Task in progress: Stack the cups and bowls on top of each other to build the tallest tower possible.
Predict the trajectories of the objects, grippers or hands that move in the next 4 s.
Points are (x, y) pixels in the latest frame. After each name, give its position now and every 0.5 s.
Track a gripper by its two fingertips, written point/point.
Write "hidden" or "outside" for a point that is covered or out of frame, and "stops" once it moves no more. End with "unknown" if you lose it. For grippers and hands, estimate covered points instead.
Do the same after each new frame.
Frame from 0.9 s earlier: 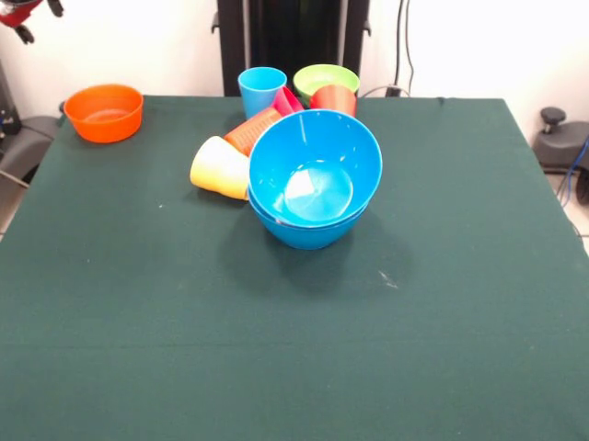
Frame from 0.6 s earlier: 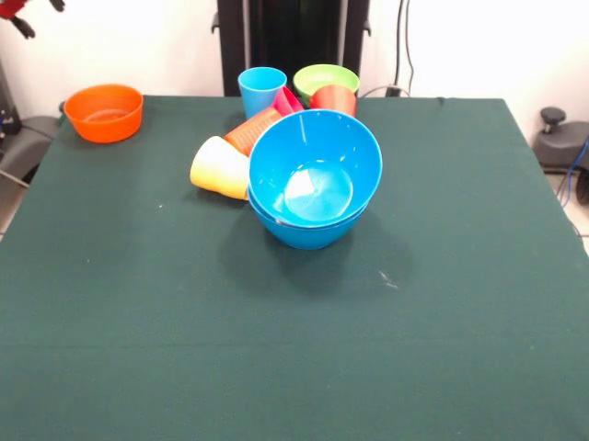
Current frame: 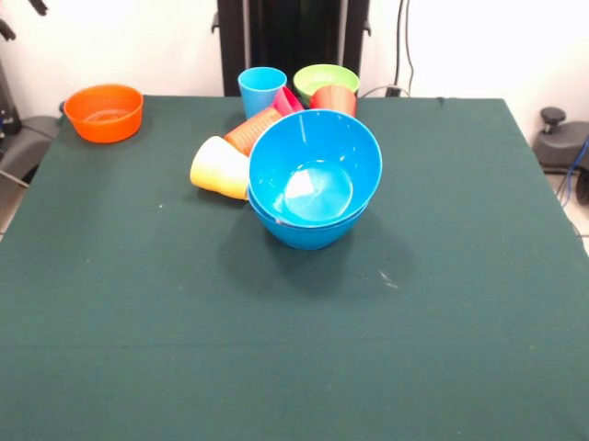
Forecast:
gripper: (45, 14)/(21, 32) (34, 43)/(7, 59) (50, 78)/(22, 94) (70, 98)/(43, 113) (75, 101)/(49, 116) (79, 113)/(52, 128) (108, 126)/(83, 143) (124, 130)/(101, 147) (127, 128)/(105, 145)

